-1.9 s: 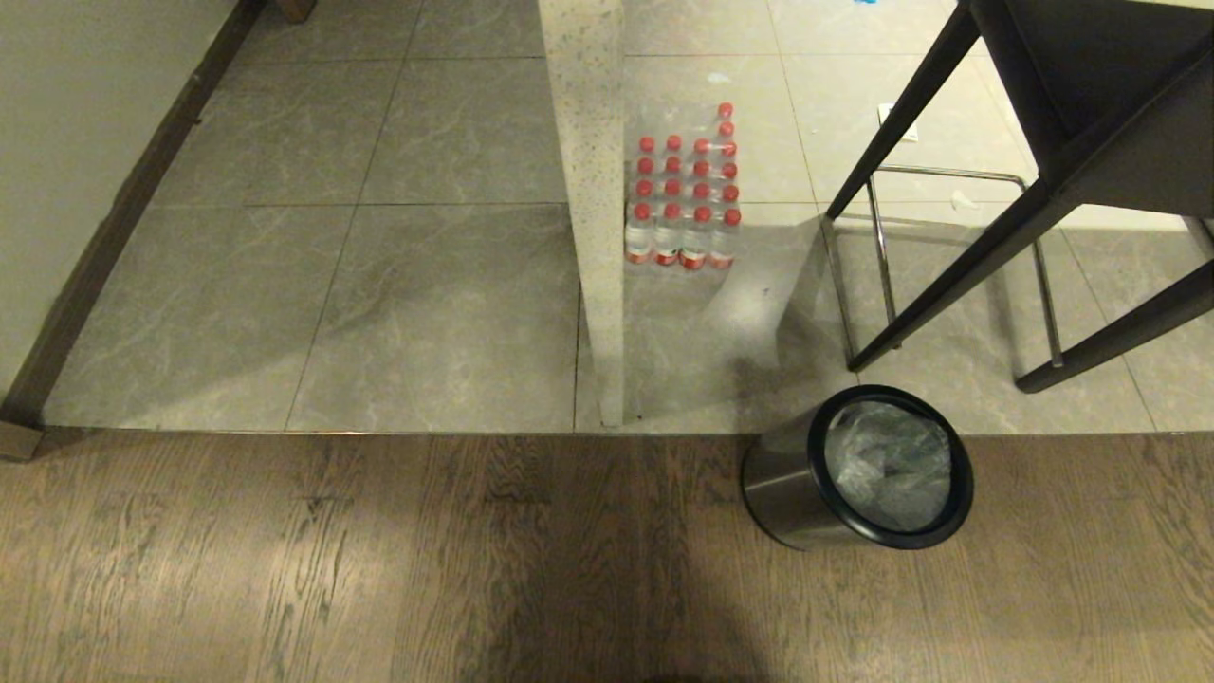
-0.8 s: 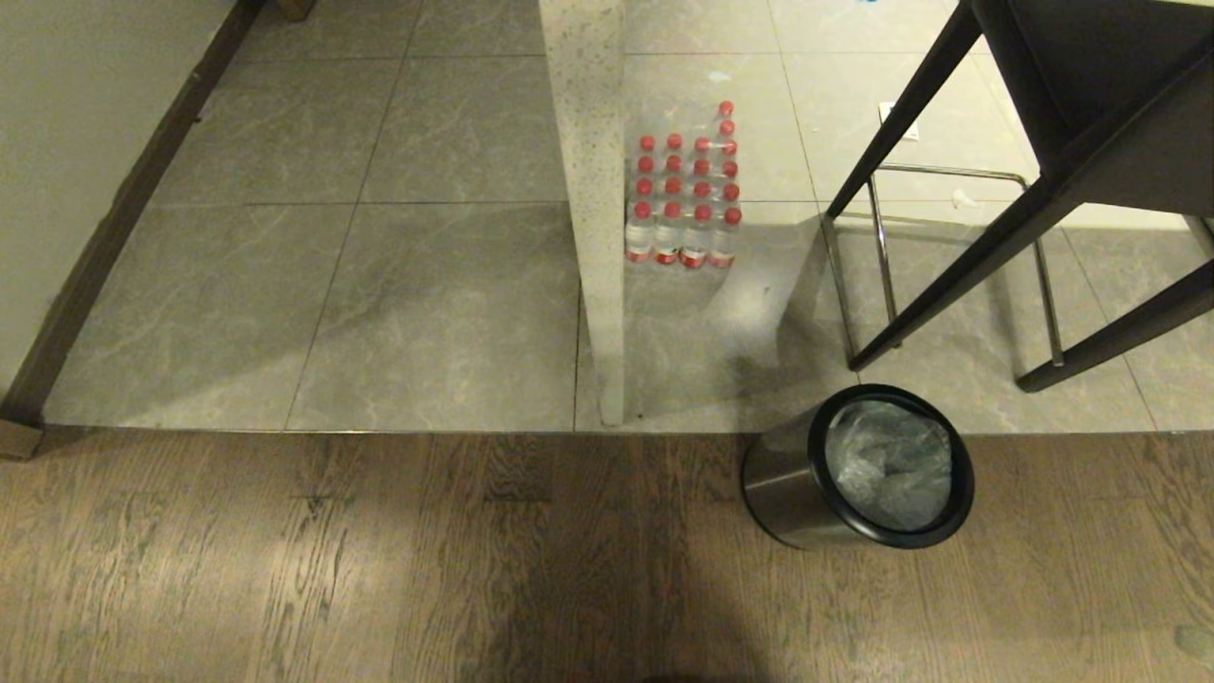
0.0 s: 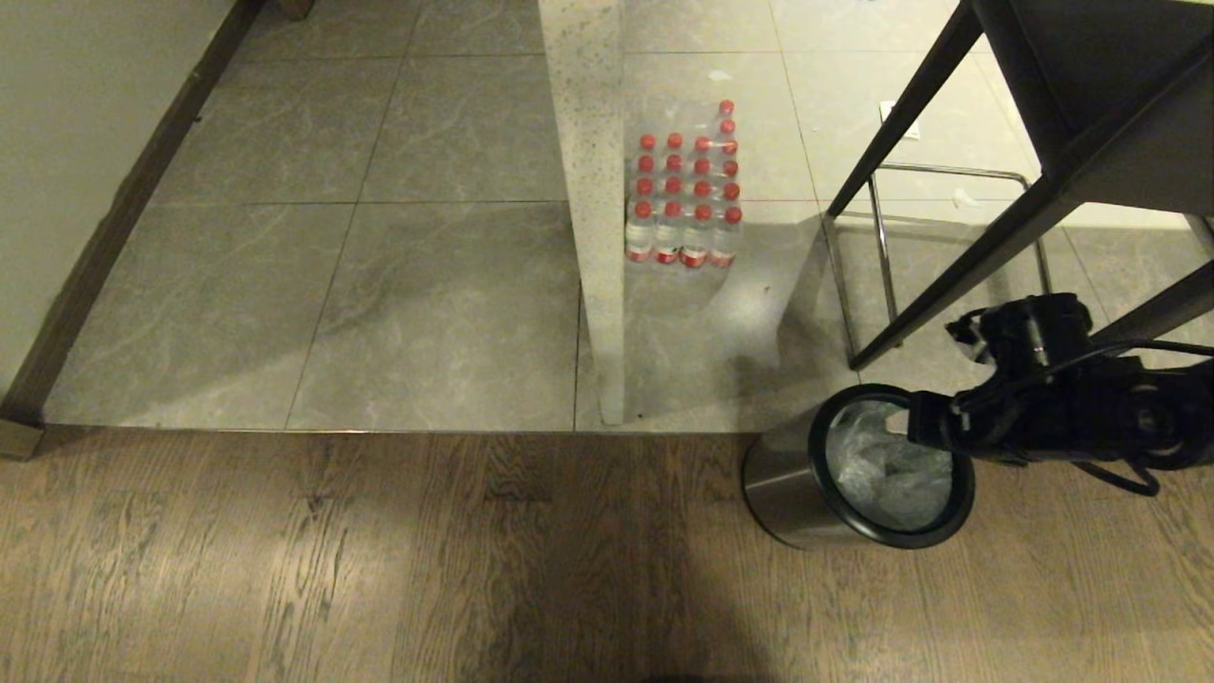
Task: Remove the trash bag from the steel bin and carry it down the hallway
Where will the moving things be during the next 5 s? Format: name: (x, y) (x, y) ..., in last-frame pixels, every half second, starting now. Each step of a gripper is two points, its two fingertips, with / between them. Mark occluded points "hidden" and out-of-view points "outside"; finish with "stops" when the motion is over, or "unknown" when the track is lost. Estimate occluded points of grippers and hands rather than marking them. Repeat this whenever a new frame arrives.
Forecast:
steel bin outer shell with black rim: (859, 467) (859, 467) (859, 467) (859, 464) (857, 455) (871, 453) (910, 444) (970, 439) (1029, 437) (1084, 451) (1132, 486)
robot's right gripper: (891, 431)/(932, 439) (804, 436)/(864, 442) (778, 441)/(845, 446) (784, 437)/(819, 439) (807, 428)/(823, 429) (809, 430)/(825, 430) (850, 423)/(869, 423) (914, 418)/(937, 417) (1018, 431)/(1045, 430) (1119, 390)/(1150, 392) outside

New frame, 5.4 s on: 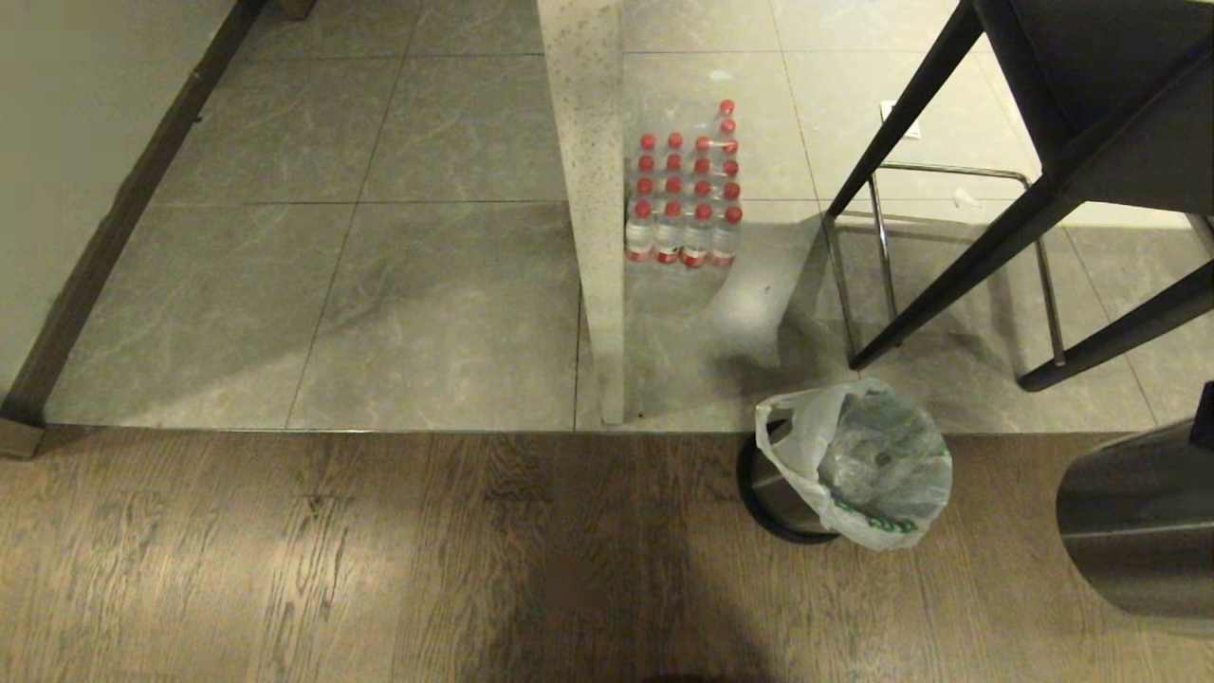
steel bin outer shell with black rim: (1150, 516) (1139, 505) (1119, 496) (1100, 497) (1085, 486) stops
robot's right gripper: outside (1181, 434)/(1208, 443) (1118, 423)/(1139, 433) (1075, 436)/(1093, 445) (1053, 435)/(1109, 460) (1059, 424)/(1110, 441) (1037, 492)/(1039, 491) (1055, 570)/(1058, 571) (1070, 620)/(1073, 619) (1015, 587)/(1017, 586) (958, 551)/(960, 550)

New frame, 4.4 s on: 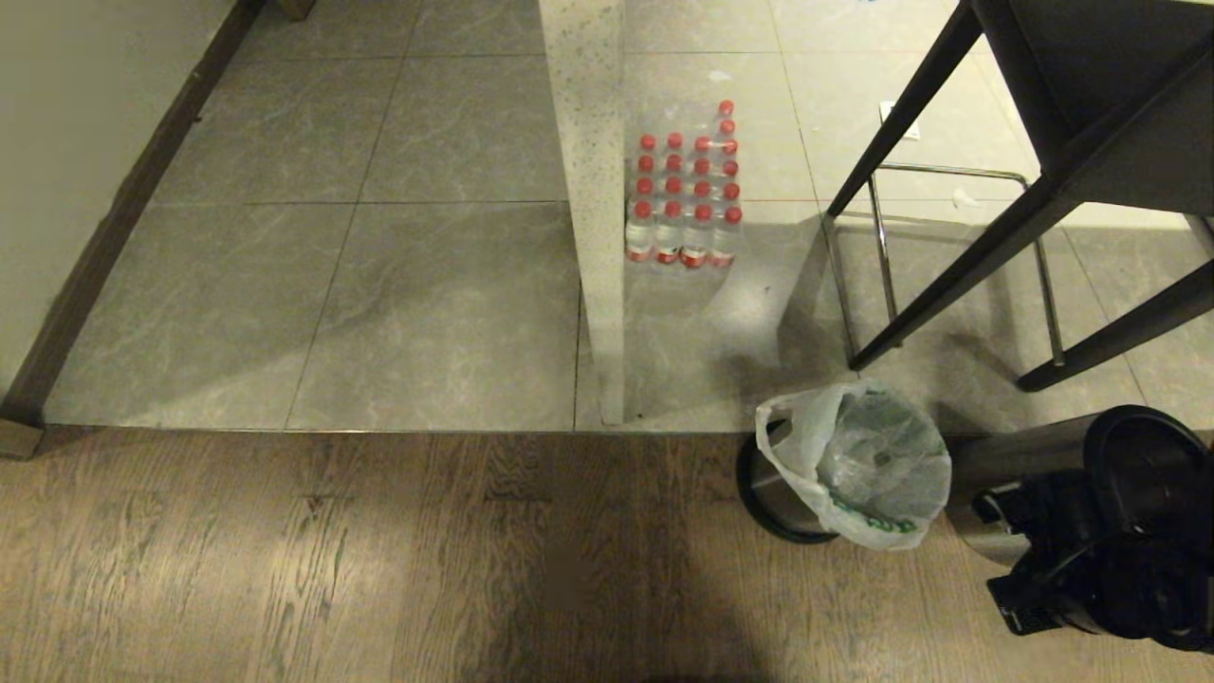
white plastic trash bag with green print: (856, 463) (856, 463) (856, 463) (856, 463) (856, 463) (856, 463) (856, 455) (857, 448) (862, 442) (880, 431) (912, 409)
robot's right gripper: (1032, 598)/(1034, 597) (958, 546)/(960, 546) (959, 584)/(976, 573) (916, 581)/(964, 550) (889, 569)/(948, 533) (877, 548)/(944, 517) (879, 532)/(930, 509) (906, 523)/(907, 522) (933, 517)/(935, 517) (961, 496)/(963, 495) (1010, 428)/(1013, 427)

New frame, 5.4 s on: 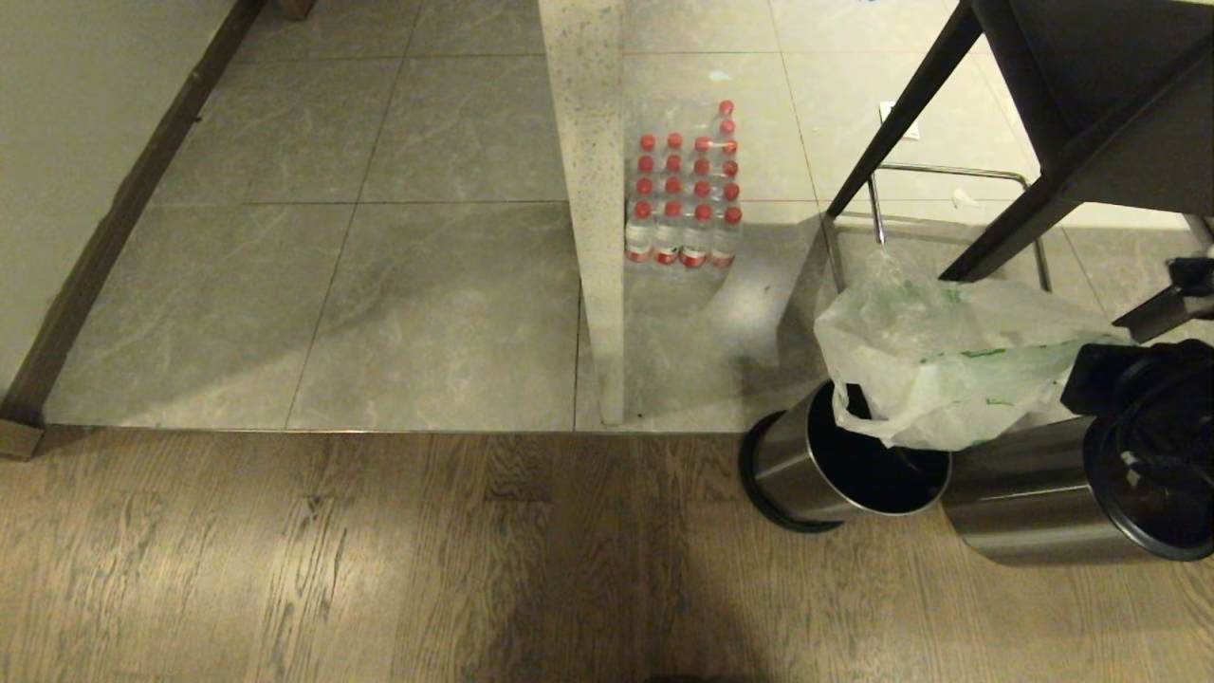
steel bin outer shell with black rim: (1085, 486) (1085, 486) (1085, 486) (1085, 486) (1085, 486) (1085, 486) (1085, 486) (1085, 486) (1079, 491) (1063, 509) (1050, 529)
steel inner bin with black base: (846, 453) (846, 453) (846, 453) (846, 453) (846, 453) (846, 453) (846, 453) (846, 453) (841, 462) (830, 486) (822, 512)
white plastic trash bag with green print: (958, 359) (1018, 330) (1068, 556) (1046, 587) (1024, 618) (1018, 623) (1022, 617) (1023, 617) (1020, 619) (1025, 629) (1033, 640)
robot's right gripper: (1081, 340)/(1084, 341) (1212, 329)/outside outside outside outside outside outside stops

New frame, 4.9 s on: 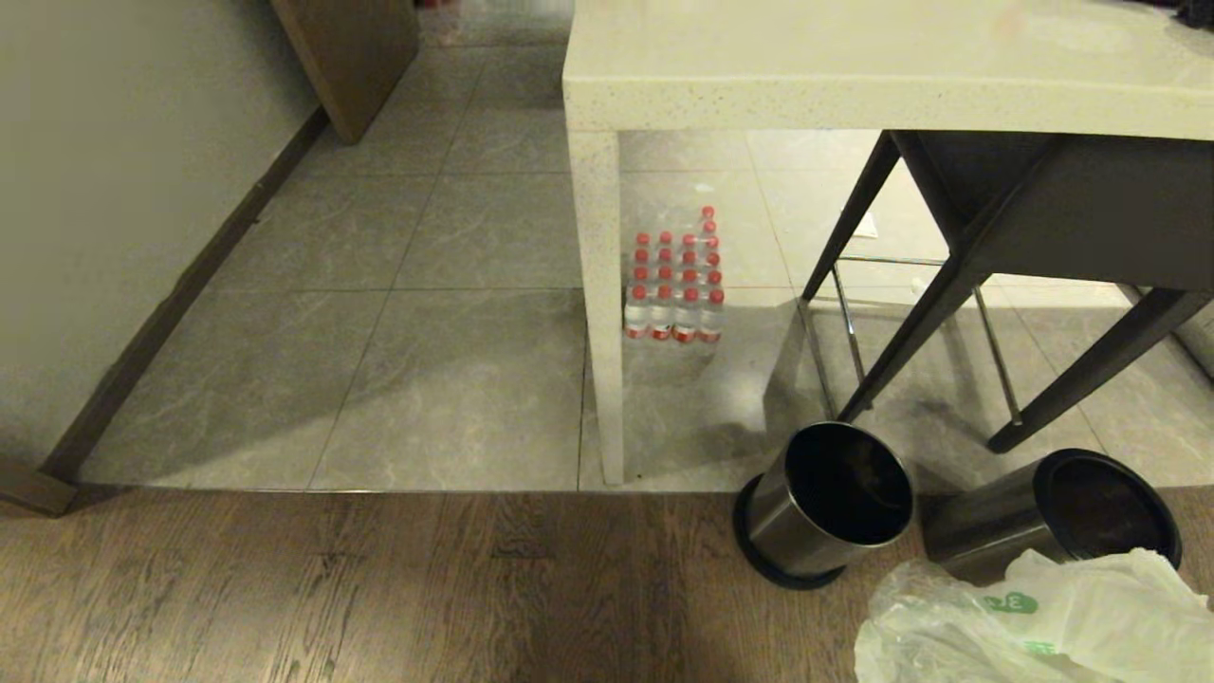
steel bin outer shell with black rim: (1053, 524) (1041, 544) (1030, 567) (1024, 582) (1020, 590) (1054, 588) (1102, 586) (1155, 583) (1176, 573) (1178, 569) (1189, 571)
steel inner bin with black base: (823, 505) (817, 531) (812, 560) (811, 579) (810, 590) (851, 590) (903, 588) (954, 585) (984, 581) (988, 579) (1017, 578)

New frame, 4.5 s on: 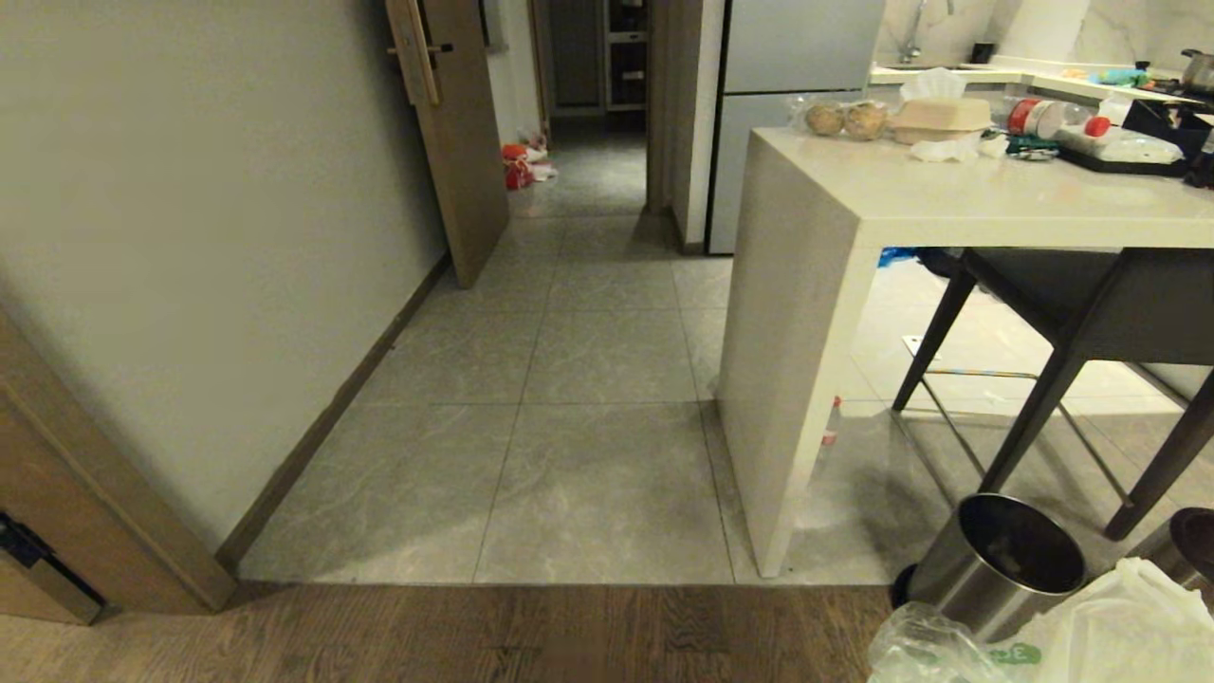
steel inner bin with black base: (988, 579) (1019, 578) (1051, 577) hidden hidden hidden hidden hidden hidden hidden hidden

